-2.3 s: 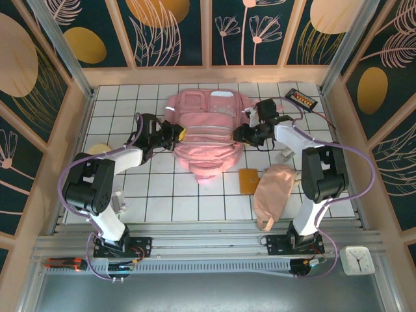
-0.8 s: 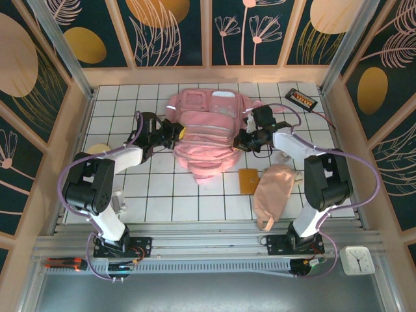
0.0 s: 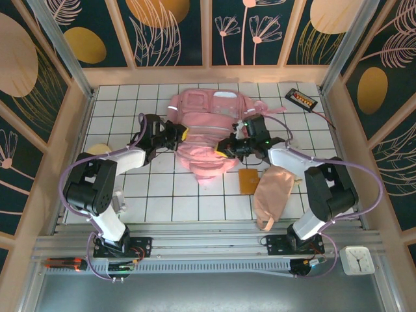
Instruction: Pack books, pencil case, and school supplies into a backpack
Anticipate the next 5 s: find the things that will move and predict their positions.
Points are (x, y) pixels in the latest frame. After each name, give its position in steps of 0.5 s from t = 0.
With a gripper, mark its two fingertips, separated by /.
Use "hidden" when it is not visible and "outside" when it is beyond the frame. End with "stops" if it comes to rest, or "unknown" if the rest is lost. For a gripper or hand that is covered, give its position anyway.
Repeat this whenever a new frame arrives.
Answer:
pink backpack: (209, 132) (213, 133) (213, 133) (212, 133) (209, 131) (205, 130) (197, 129) (190, 129) stops
robot's left gripper: (188, 128)/(188, 128) (192, 131)/(192, 131) (192, 133)/(192, 133) (192, 133)/(192, 133) (190, 133)/(190, 133) (186, 127)/(186, 126) (178, 130)/(187, 125) (183, 144)/(193, 143) (185, 148)/(192, 148) (190, 145)/(190, 145) (179, 142)/(179, 142)
robot's right gripper: (215, 150)/(215, 150) (188, 151)/(188, 151) (224, 144)/(234, 152) (226, 142)/(234, 152) (227, 135)/(229, 138) (224, 132)/(224, 133) (207, 126)/(207, 126) (201, 127)/(202, 127) (200, 127)/(201, 127) (200, 127)/(201, 127) (203, 131)/(204, 131)

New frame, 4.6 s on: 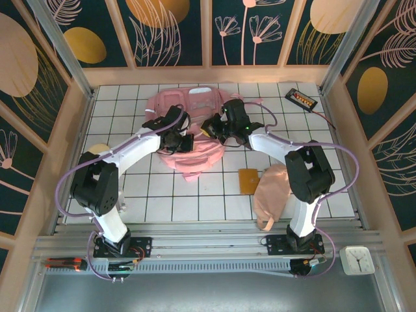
pink backpack: (190, 129) (192, 131) (204, 128) (208, 127) (197, 133) (189, 133) (187, 131) (185, 131) stops
robot's left gripper: (189, 146)/(189, 146) (180, 140)/(180, 140) (159, 140)/(159, 140) (186, 145)/(196, 143) (188, 148)/(199, 141) (188, 148)/(196, 144) (189, 147)/(198, 141) (189, 146)/(195, 143) (190, 145)/(195, 141) (190, 144)/(195, 140) (189, 144)/(197, 138)
robot's right gripper: (201, 128)/(202, 128) (206, 130)/(206, 130) (233, 119)/(233, 120) (223, 122)/(224, 122) (199, 122)/(199, 122) (193, 123)/(194, 124) (191, 123)/(191, 123) stops

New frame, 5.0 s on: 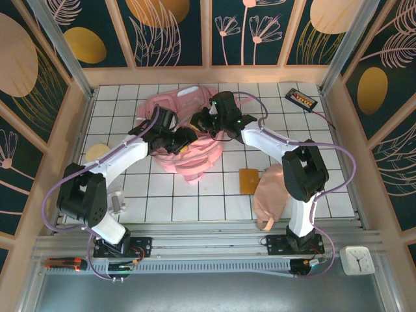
robot's left gripper: (189, 144)/(197, 138) (186, 151)/(192, 143) (188, 150)/(192, 142) (188, 145)/(191, 138) (191, 141)/(193, 138) (189, 143)/(189, 143) (162, 153)/(162, 152) (173, 144)/(181, 139) (177, 147)/(184, 144) (179, 147)/(181, 147) (175, 148)/(175, 148)

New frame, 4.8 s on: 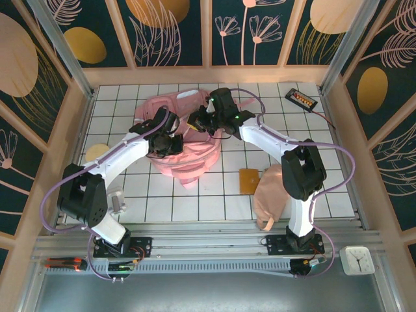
pink backpack: (181, 133) (186, 134) (192, 133) (196, 132) stops
peach fabric pencil case: (274, 194) (274, 194) (274, 194) (274, 194) (274, 194) (274, 194) (274, 195) (271, 193) (247, 160) (218, 133) (196, 127)
small patterned pouch: (283, 175) (283, 175) (283, 175) (283, 175) (283, 175) (283, 175) (282, 174) (276, 170) stops
robot's left gripper: (179, 147)/(179, 147) (160, 150)/(160, 150) (144, 141)/(151, 140) (152, 120)/(175, 129) (170, 107)/(185, 115) (184, 111)/(186, 111) (186, 113)/(187, 114) (187, 115)/(188, 115) (188, 113)/(189, 114) (193, 112)/(195, 113) (193, 110)/(195, 111)
robot's right gripper: (187, 122)/(188, 122) (204, 121)/(204, 121) (203, 117)/(204, 117) (200, 102)/(201, 103) (197, 105)/(198, 105) (236, 103)/(249, 113) (271, 174)/(290, 190) (271, 179)/(282, 189) (266, 148)/(267, 148) (220, 120)/(220, 120) (197, 110)/(198, 113)

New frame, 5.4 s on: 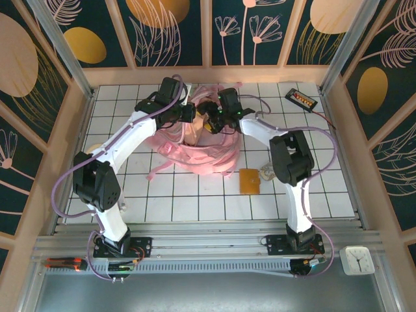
small patterned pouch: (276, 167) (276, 167) (277, 167) (276, 166) (238, 146) (200, 126) (200, 127) (202, 129) hidden hidden hidden
robot's left gripper: (191, 109)/(192, 109) (191, 112)/(192, 112) (190, 115)/(191, 115) (189, 115)/(191, 115) (190, 116)/(192, 116) (191, 114)/(192, 114) (191, 114)/(193, 114) (192, 113)/(197, 114) (183, 109)/(205, 111) (151, 149)/(164, 137) (163, 146)/(169, 135)
robot's right gripper: (197, 112)/(205, 124) (229, 127)/(247, 140) (266, 163)/(283, 178) (271, 165)/(283, 175) (231, 123)/(242, 130) (191, 120)/(199, 127) (193, 123)/(208, 133) (226, 122)/(242, 133) (235, 129)/(252, 139) (208, 137)/(226, 144) (203, 140)/(219, 146)

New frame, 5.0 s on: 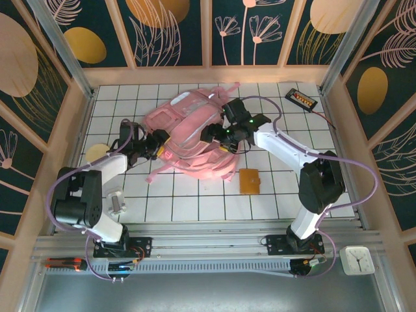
pink backpack: (193, 133) (195, 131) (202, 124) (202, 124) (201, 124) stops
robot's left gripper: (163, 146)/(169, 135) (157, 148)/(166, 133) (161, 136)/(165, 122) (174, 141)/(176, 130) (178, 139)/(179, 131) (179, 128)/(179, 128) (180, 119)/(180, 119) stops
robot's right gripper: (203, 140)/(219, 146) (222, 138)/(222, 138) (221, 127)/(239, 134) (215, 127)/(235, 133) (214, 127)/(232, 133) (203, 134)/(223, 138) (205, 144)/(218, 146) (208, 146)/(215, 147) (206, 147)/(214, 148) (205, 148)/(210, 149) (207, 148)/(207, 148)

